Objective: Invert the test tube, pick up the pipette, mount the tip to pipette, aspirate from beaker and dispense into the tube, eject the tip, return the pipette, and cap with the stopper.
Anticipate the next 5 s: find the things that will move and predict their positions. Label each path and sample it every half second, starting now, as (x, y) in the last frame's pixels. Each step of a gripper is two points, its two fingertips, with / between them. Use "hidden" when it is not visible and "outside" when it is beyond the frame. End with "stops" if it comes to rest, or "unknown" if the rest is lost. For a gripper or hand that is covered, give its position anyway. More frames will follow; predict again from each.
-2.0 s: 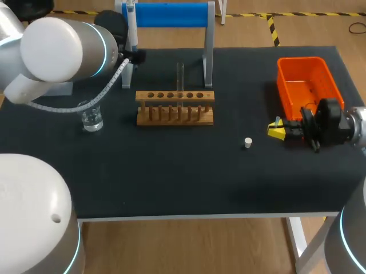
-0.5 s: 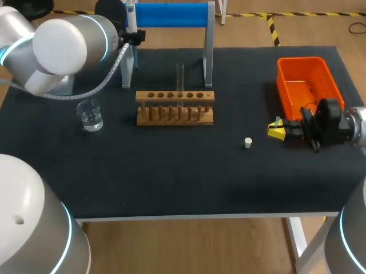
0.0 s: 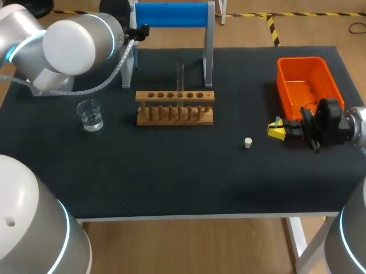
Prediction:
robot's left gripper: (116, 22)/(143, 27) (126, 24)/(144, 26) (126, 20)/(144, 22) (126, 16)/(139, 18) (126, 18)/(139, 19) (127, 17)/(140, 18) (127, 15)/(140, 16) (126, 15)/(139, 16) (127, 15)/(139, 16) (127, 15)/(140, 16) (129, 15)/(136, 15)

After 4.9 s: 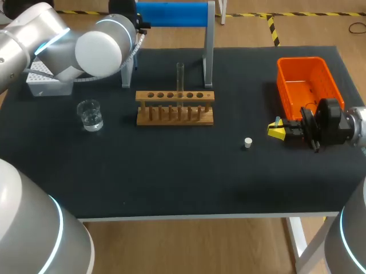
white and blue pipette: (133, 31) (133, 23) (143, 22) (151, 25) (152, 30) (152, 30) (147, 37) (137, 35) (135, 37) (140, 43) (158, 46)
robot's left gripper: (129, 15)/(136, 16) (128, 4)/(135, 5) (140, 1)/(147, 2) (155, 5)/(162, 8) (153, 7)/(160, 10) (154, 5)/(161, 9) (149, 14)/(155, 19) (141, 14)/(146, 20) (142, 16)/(146, 21) (144, 23)/(146, 28) (160, 31)/(164, 37)

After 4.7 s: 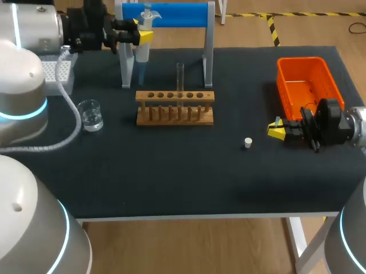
white and blue pipette: (144, 46) (168, 46) (186, 45) (196, 42) (207, 38) stops
translucent blue pipette tip: (276, 126) (276, 126) (276, 126) (276, 126) (276, 126) (276, 126) (276, 126) (260, 120) (244, 115) (229, 110) (214, 106)
robot's left gripper: (149, 27)/(152, 32) (170, 30)/(174, 36) (197, 23)/(201, 29) (215, 16)/(219, 22) stops
robot's right gripper: (266, 131)/(266, 129) (266, 131)/(266, 129) (266, 131)/(266, 129) (266, 131)/(266, 129) (266, 131)/(266, 129) (266, 131)/(266, 129) (266, 131)/(266, 129) (256, 127)/(255, 126) (229, 118)/(229, 117) (214, 112)/(214, 111) (203, 110)/(203, 109)

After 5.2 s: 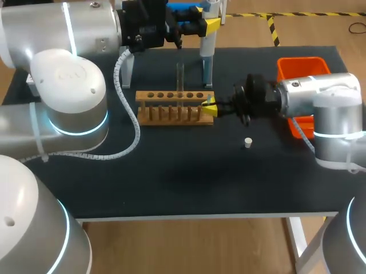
translucent blue pipette tip: (208, 104) (207, 103) (205, 102) (204, 100) (204, 99) (204, 97) (204, 95) (204, 95) stops
robot's right gripper: (200, 109)/(200, 108) (196, 108)/(195, 106) (195, 107)/(195, 105) (196, 106)/(195, 104) (195, 105)/(195, 103) (195, 103)/(195, 101) (196, 100)/(195, 99) (195, 100)/(195, 98) (194, 99)/(194, 97) (194, 97)/(194, 96) (194, 95)/(194, 94)

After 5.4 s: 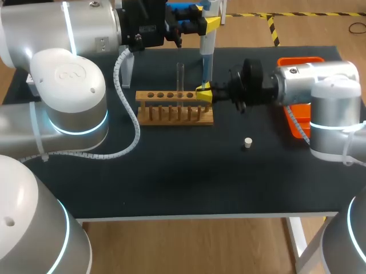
white and blue pipette: (209, 36) (209, 33) (209, 33) (208, 37) (208, 37) (208, 37) (200, 35) (156, 34) (106, 34) (75, 38) (69, 40)
translucent blue pipette tip: (203, 91) (203, 89) (203, 91) (202, 95) (202, 95) (202, 95) (195, 93) (155, 90) (111, 89) (86, 93) (82, 92)
robot's left gripper: (215, 13)/(219, 19) (215, 10)/(220, 16) (216, 8)/(220, 14) (215, 13)/(220, 19) (215, 13)/(220, 19) (215, 13)/(220, 19) (213, 12)/(218, 18) (161, 10)/(167, 16) (105, 11)/(112, 16) (71, 18)/(78, 22) (65, 18)/(71, 22)
robot's right gripper: (194, 94)/(194, 93) (194, 90)/(194, 89) (195, 87)/(194, 86) (203, 104)/(198, 88) (232, 133)/(225, 108) (249, 142)/(242, 116) stops

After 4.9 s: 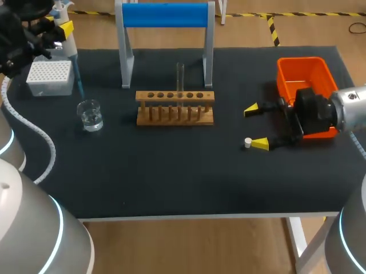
robot's right gripper: (249, 142)/(242, 116) (249, 142)/(242, 116) (249, 142)/(242, 116) (238, 143)/(233, 117) (192, 146)/(189, 120) (156, 144)/(159, 118) (139, 144)/(148, 119) (131, 140)/(142, 115) (126, 135)/(139, 111) (122, 135)/(135, 111) (115, 134)/(128, 111)

